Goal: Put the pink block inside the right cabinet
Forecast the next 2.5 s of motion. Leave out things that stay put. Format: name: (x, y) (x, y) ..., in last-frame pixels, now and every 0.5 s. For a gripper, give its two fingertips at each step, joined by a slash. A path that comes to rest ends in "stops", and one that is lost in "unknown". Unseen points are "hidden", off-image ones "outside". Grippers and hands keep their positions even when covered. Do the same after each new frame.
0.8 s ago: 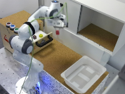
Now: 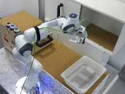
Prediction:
pink block: hidden hidden (91, 38) (95, 39) (96, 38) (97, 38)
gripper: (80, 39)/(77, 38) (88, 37)/(86, 37) (93, 38)/(91, 37) (97, 38)/(94, 37) (98, 37)/(96, 36) (99, 37)/(95, 35)

